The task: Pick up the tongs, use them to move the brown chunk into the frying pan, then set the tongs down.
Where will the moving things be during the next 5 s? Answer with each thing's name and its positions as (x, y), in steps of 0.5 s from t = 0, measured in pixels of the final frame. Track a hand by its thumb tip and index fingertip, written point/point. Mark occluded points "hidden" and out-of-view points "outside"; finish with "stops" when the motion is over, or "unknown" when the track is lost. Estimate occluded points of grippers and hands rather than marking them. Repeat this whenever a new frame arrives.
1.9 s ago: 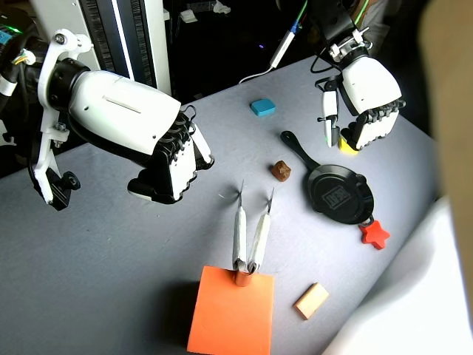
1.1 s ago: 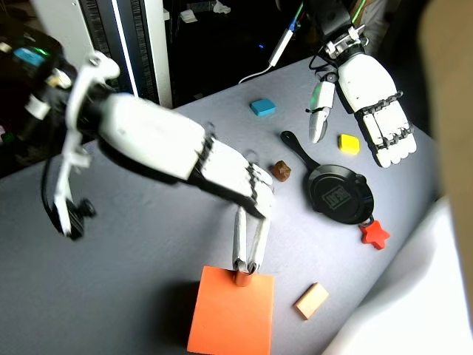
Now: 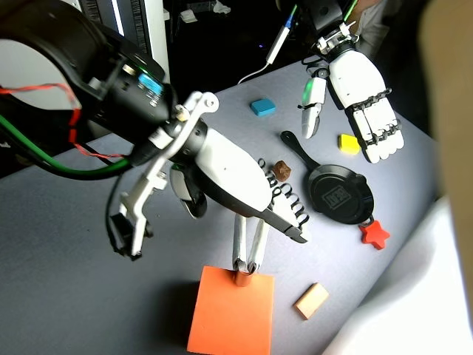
white-handled metal tongs: (251, 231) (251, 231) (251, 231) (251, 231) (251, 231) (249, 231) (243, 227) (240, 210) (239, 192) (247, 174) (254, 163)
orange box: (232, 312) (232, 312) (232, 312) (232, 312) (232, 312) (230, 313) (223, 314) stops
left robot hand: (198, 214)/(302, 214) (210, 224)/(310, 235) (213, 235)/(304, 250) (215, 239)/(302, 254) (217, 243)/(299, 257) (220, 245)/(289, 257) (224, 239)/(270, 248) (224, 222)/(267, 234) (225, 202)/(264, 219) (231, 172)/(266, 198) (243, 162)/(275, 188)
right robot hand: (307, 137)/(373, 161) (317, 131)/(389, 148) (310, 130)/(378, 152) (308, 130)/(374, 152) (305, 129)/(370, 151) (304, 129)/(368, 148) (307, 129)/(371, 147) (308, 128)/(373, 147) (310, 128)/(376, 146) (318, 127)/(383, 142) (318, 127)/(383, 141)

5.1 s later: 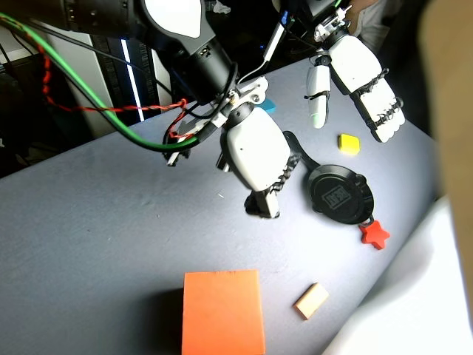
white-handled metal tongs: (256, 160) (259, 158) (258, 167) (256, 170) (254, 173) (252, 176) (251, 179) (254, 181) (253, 178) (268, 170) (308, 175)
brown chunk: hidden hidden (281, 171) hidden hidden hidden hidden hidden (285, 175) (299, 170) (338, 172)
left robot hand: (245, 160)/(277, 186) (250, 159)/(279, 183) (246, 166)/(273, 191) (244, 169)/(269, 193) (243, 171)/(267, 195) (242, 174)/(264, 196) (242, 176)/(262, 198) (245, 174)/(259, 198) (245, 169)/(256, 195) (262, 163)/(273, 191) (301, 167)/(315, 195)

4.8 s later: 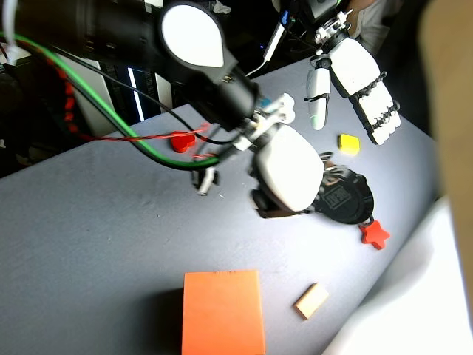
white-handled metal tongs: (297, 171) (324, 180) (319, 186) (314, 192) (307, 191) (310, 185) (298, 175) (266, 161) (242, 155) (237, 167) (236, 181)
brown chunk: (330, 171) (350, 174) (349, 183) (346, 192) (339, 192) hidden (333, 195) stops
left robot hand: (290, 163)/(303, 192) (318, 173)/(333, 201) (312, 179)/(325, 208) (308, 183)/(319, 213) (302, 180)/(313, 209) (303, 174)/(320, 207) (290, 165)/(311, 200) (258, 152)/(283, 186) (232, 146)/(259, 177) (224, 157)/(260, 191) (223, 166)/(263, 200)
right robot hand: (318, 129)/(379, 143) (318, 129)/(379, 143) (318, 129)/(379, 143) (318, 129)/(379, 143) (318, 129)/(379, 143) (318, 129)/(380, 143) (318, 129)/(380, 143) (312, 128)/(374, 144) (293, 127)/(358, 150) (278, 127)/(344, 154) (273, 128)/(338, 156)

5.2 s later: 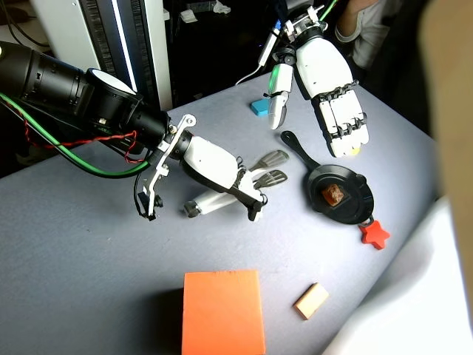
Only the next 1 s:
white-handled metal tongs: (235, 186) (226, 176) (226, 176)
left robot hand: (224, 169)/(263, 201) (215, 158)/(256, 189) (194, 164)/(221, 191)
right robot hand: (273, 128)/(338, 156) (276, 128)/(339, 155) (278, 128)/(324, 154)

